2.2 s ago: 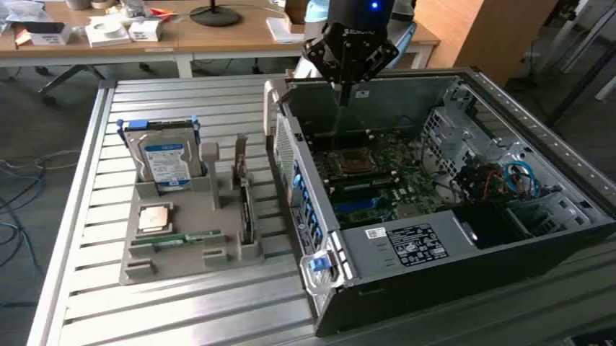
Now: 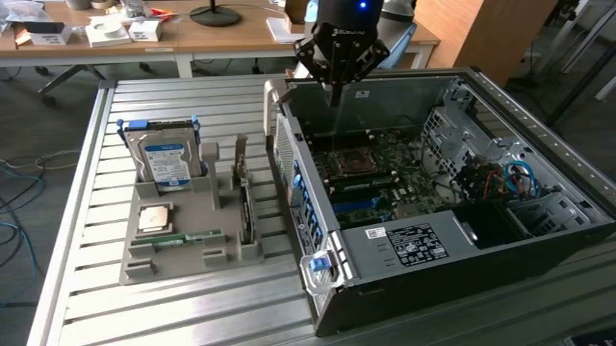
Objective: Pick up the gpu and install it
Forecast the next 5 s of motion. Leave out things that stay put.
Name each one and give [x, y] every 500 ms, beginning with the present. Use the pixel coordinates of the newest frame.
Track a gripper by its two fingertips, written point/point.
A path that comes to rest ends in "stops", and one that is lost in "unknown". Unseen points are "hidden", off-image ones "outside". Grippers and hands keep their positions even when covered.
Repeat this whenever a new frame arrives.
gripper: [331, 101]/[331, 101] [325, 101]/[325, 101] [320, 102]/[319, 102] [314, 102]/[314, 102] [309, 102]/[308, 102] [303, 102]/[303, 102] [298, 102]/[298, 102] [293, 103]/[292, 103] [283, 103]/[283, 103] [273, 104]/[273, 104] [263, 105]/[263, 105]

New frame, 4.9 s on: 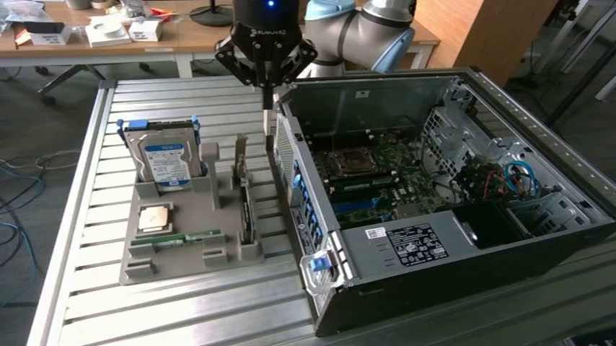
gripper: [265, 105]/[265, 105] [256, 106]/[255, 106] [247, 107]/[247, 107] [243, 107]/[242, 107] [242, 108]/[242, 108] [241, 112]/[241, 112] [239, 117]/[238, 117] [239, 121]/[239, 121] [240, 125]/[240, 125] [241, 129]/[241, 129] [242, 134]/[241, 134]

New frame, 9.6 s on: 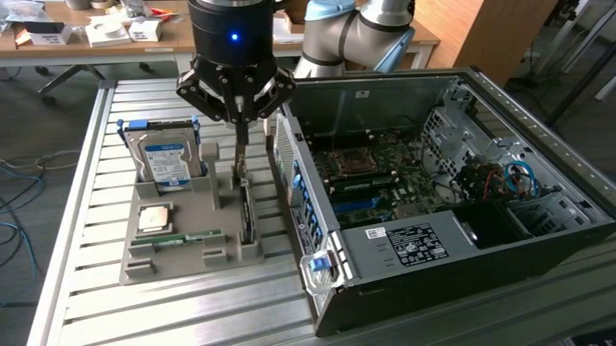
gripper: [242, 140]/[241, 140] [249, 140]/[235, 141] [252, 140]/[232, 141] [252, 142]/[232, 144] [252, 147]/[232, 148] [252, 149]/[232, 150] [252, 149]/[233, 151] [252, 152]/[233, 153] [252, 155]/[233, 156] stops

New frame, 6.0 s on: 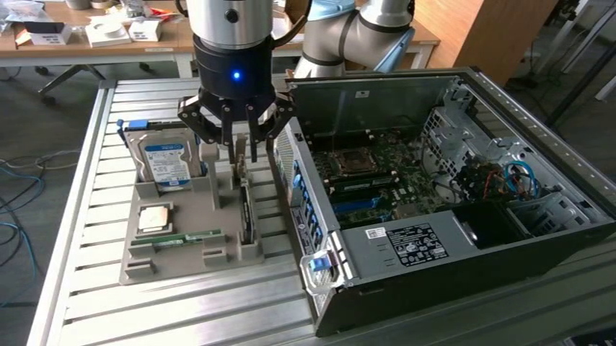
gripper: [252, 157]/[233, 159] [252, 157]/[233, 159] [252, 159]/[233, 160] [253, 163]/[234, 164] [253, 165]/[234, 166] [253, 167]/[234, 169] [253, 170]/[234, 172] [255, 170]/[237, 172] [256, 174]/[238, 175] [256, 178]/[238, 180] [256, 181]/[238, 183]

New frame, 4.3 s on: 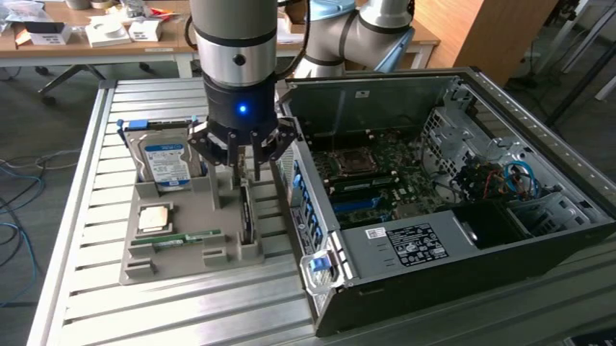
gripper: [256, 177]/[238, 178] [256, 181]/[238, 182] [256, 182]/[238, 184] [255, 184]/[237, 186] [255, 184]/[237, 186] [257, 185]/[235, 187] [258, 189]/[236, 191] [258, 189]/[236, 191] [258, 190]/[236, 192] [258, 193]/[236, 195] [258, 196]/[236, 198]

